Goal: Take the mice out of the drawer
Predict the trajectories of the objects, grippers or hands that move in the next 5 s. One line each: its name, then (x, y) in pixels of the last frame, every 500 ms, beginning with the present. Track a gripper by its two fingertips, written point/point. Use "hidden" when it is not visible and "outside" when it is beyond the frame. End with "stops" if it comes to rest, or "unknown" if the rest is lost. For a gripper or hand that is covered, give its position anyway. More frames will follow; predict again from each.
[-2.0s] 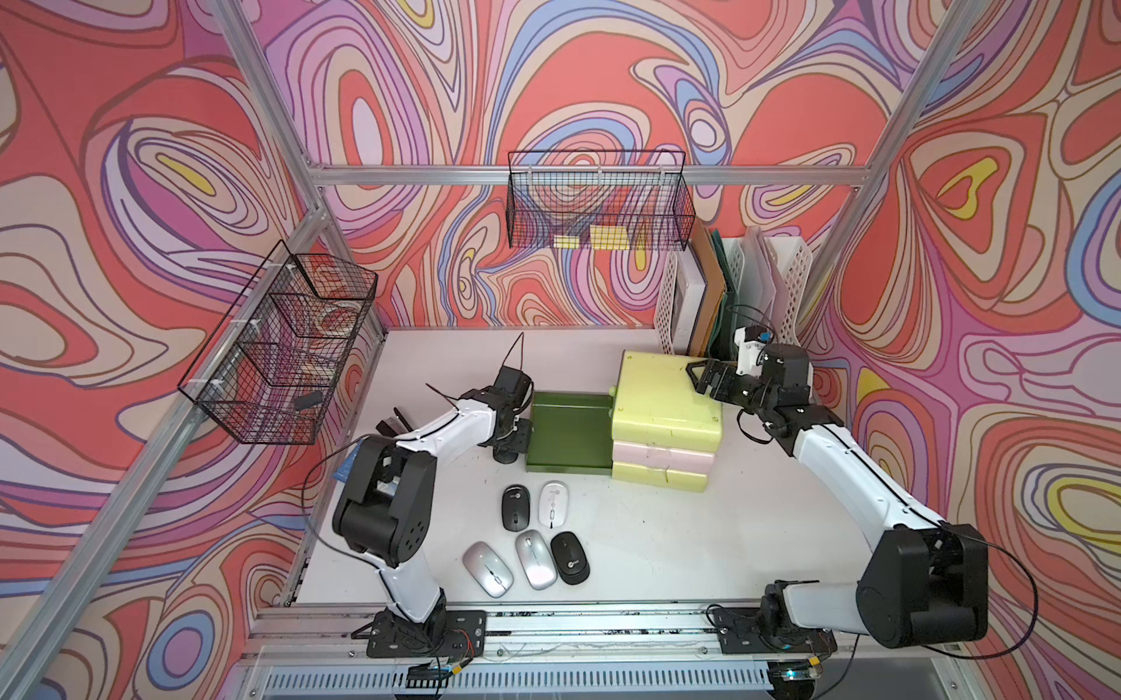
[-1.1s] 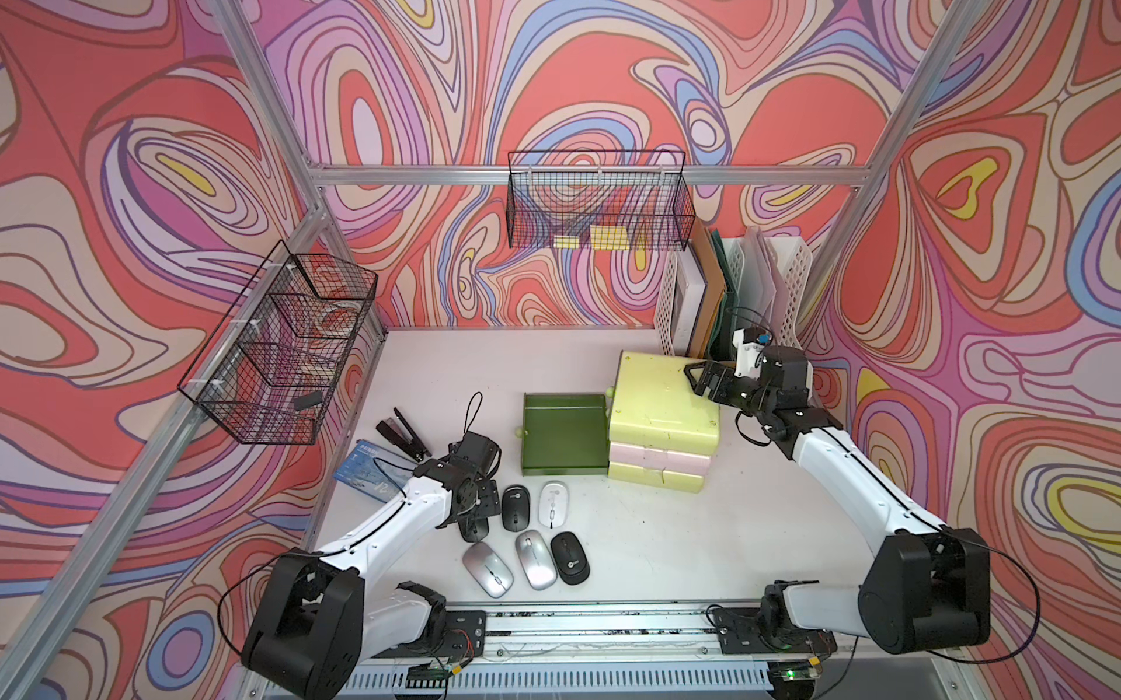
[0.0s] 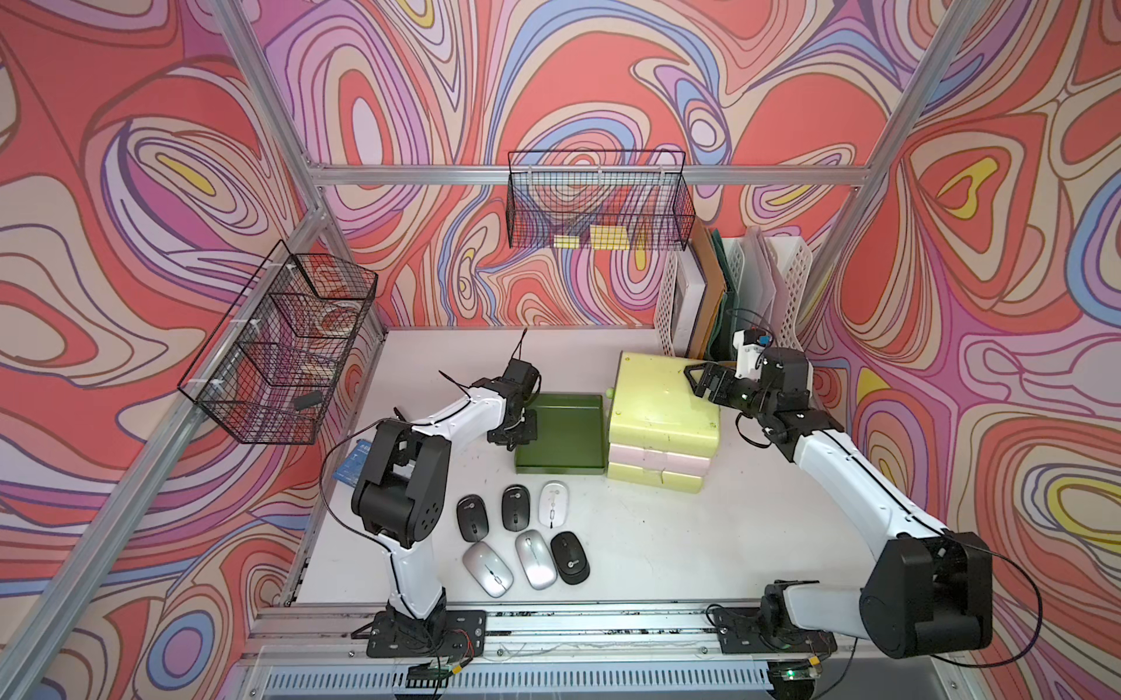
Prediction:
green drawer: (560, 432) (568, 424) (577, 425) (591, 430) (618, 435) (634, 438) (640, 439) (642, 439) stops
robot's left gripper: (514, 438)/(522, 438) (531, 427)/(534, 426) (533, 430)/(535, 430) (557, 427)/(560, 428) (588, 435)/(592, 436) (564, 417)/(590, 417) (572, 424)/(597, 427) (565, 427)/(592, 431) (551, 450)/(579, 454) (582, 452)/(610, 455) (522, 421)/(554, 421)

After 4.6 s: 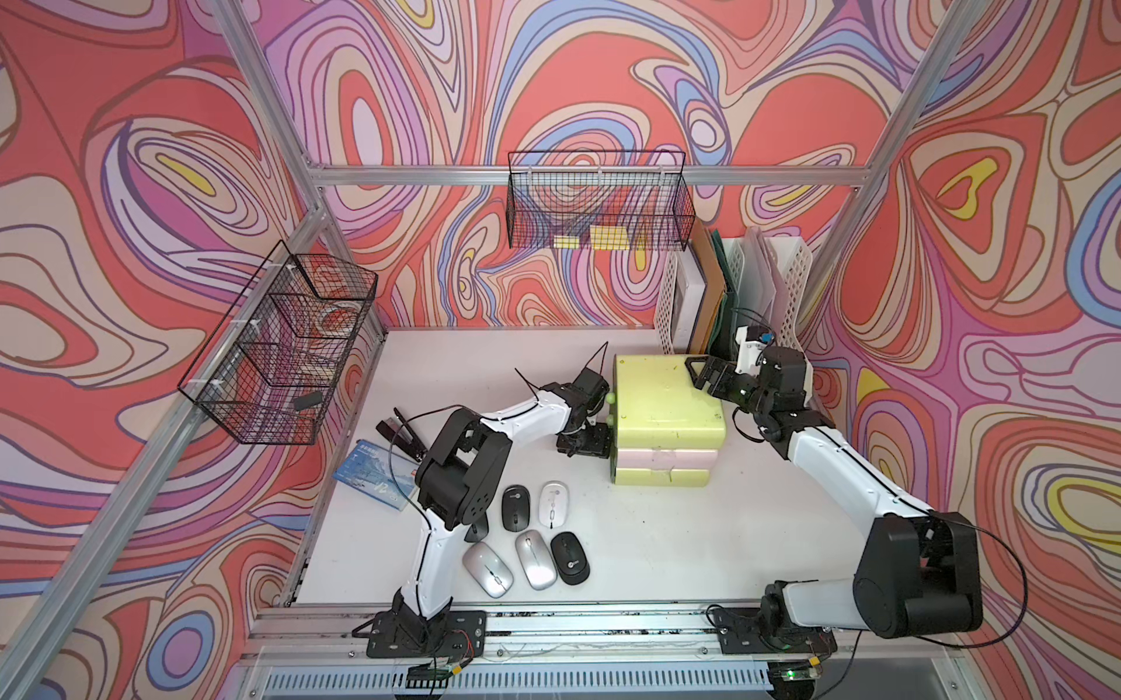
robot's left gripper: (582, 452)/(610, 455) (513, 414)/(546, 413) (472, 458)/(508, 455) (505, 454)/(545, 452) (544, 449)/(582, 448) (563, 448)/(601, 446) (518, 435)/(556, 428) (446, 473)/(490, 460) (421, 519)/(464, 492) (460, 524)/(494, 493) (460, 529)/(495, 500)
robot's right gripper: (685, 365)/(714, 375) (682, 361)/(712, 372) (675, 363)/(708, 372) (683, 362)/(719, 370) (730, 399)/(762, 423) (692, 415)/(709, 439) (717, 373)/(744, 394) (692, 342)/(723, 347) (593, 462)/(614, 438) (602, 491)/(623, 462) (602, 492)/(624, 464)

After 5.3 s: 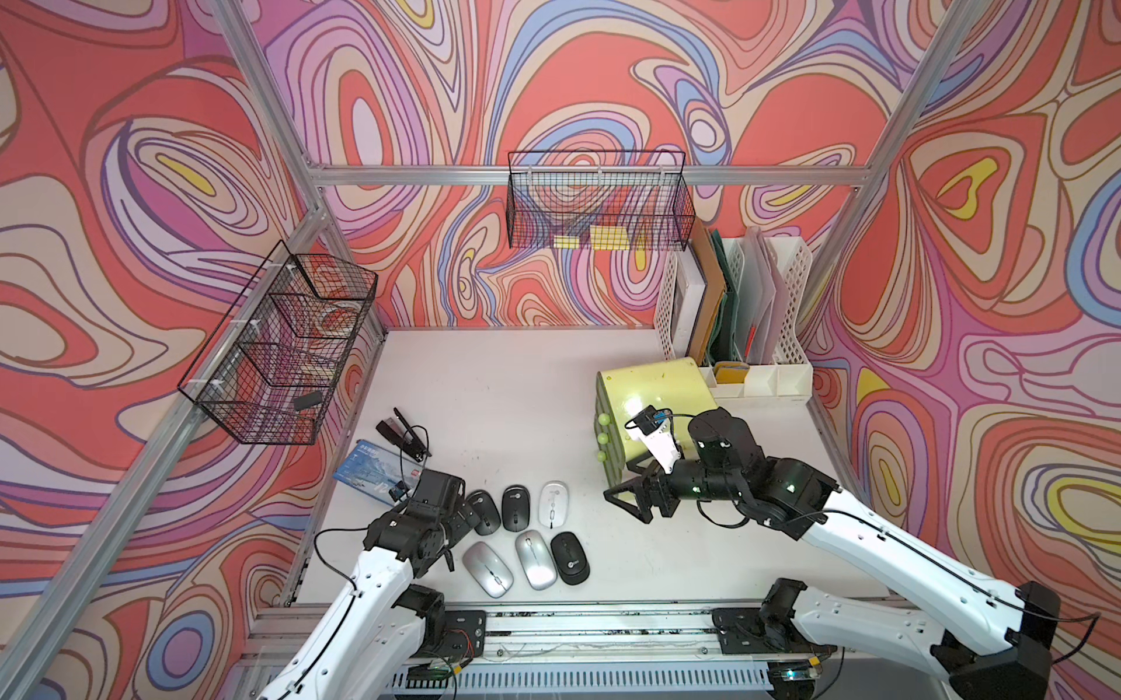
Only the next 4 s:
robot's left gripper: (426, 552)/(464, 517) (444, 575)/(482, 538) (469, 567)/(506, 534) (442, 526)/(482, 493) (375, 503)/(422, 469) (400, 462)/(447, 450) (425, 430)/(468, 427) stops
robot's right gripper: (606, 494)/(628, 466) (612, 494)/(635, 464) (612, 495)/(635, 465) (609, 496)/(633, 466) (628, 440)/(661, 406) (714, 375)/(768, 377) (751, 402)/(801, 419) (740, 419)/(783, 435) (709, 404)/(750, 409)

